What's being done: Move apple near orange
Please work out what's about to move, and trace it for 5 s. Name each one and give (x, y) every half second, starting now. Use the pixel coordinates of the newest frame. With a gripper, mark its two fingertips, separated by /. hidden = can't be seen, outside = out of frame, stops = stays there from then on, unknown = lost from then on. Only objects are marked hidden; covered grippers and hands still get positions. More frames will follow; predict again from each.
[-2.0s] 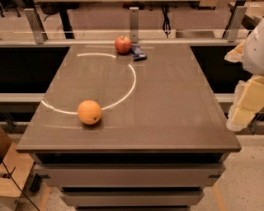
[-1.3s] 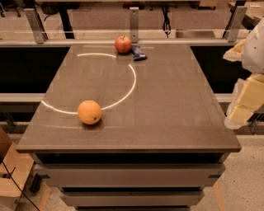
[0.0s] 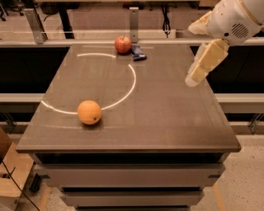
robot gripper: (190, 82)/(190, 29) (182, 81)/(192, 32) (166, 68)/(186, 26) (157, 57)/(182, 21) (153, 54)/(179, 22) (139, 55)/(164, 23) (127, 56)/(152, 26) (117, 56)/(143, 29) (114, 56)/(139, 30) (112, 56)/(137, 34) (110, 54)/(133, 38)

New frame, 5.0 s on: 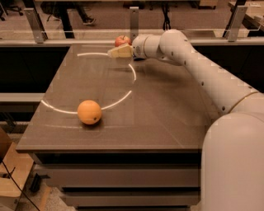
red apple: (123, 44) (123, 44) (123, 44) (123, 45) (121, 45) (120, 42) (119, 36) (117, 32) (115, 30) (114, 38) (119, 51)
robot gripper: (110, 54)/(133, 38) (109, 53)/(132, 39) (109, 52)/(131, 40) (109, 50)/(128, 40) (112, 47)/(124, 39) (112, 44)/(123, 35) (111, 39)/(122, 28) (109, 36)/(120, 22) (107, 35)/(118, 21) (107, 44)/(117, 27) (112, 58)/(120, 39)

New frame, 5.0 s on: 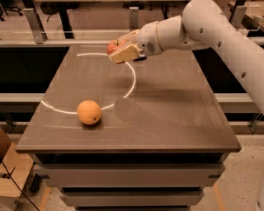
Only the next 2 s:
red apple: (119, 51) (122, 69) (121, 84) (120, 97) (119, 107)
robot gripper: (112, 58)/(120, 39) (114, 76)/(122, 56) (114, 91)/(121, 72) (112, 105)/(119, 83) (110, 116)/(118, 89)

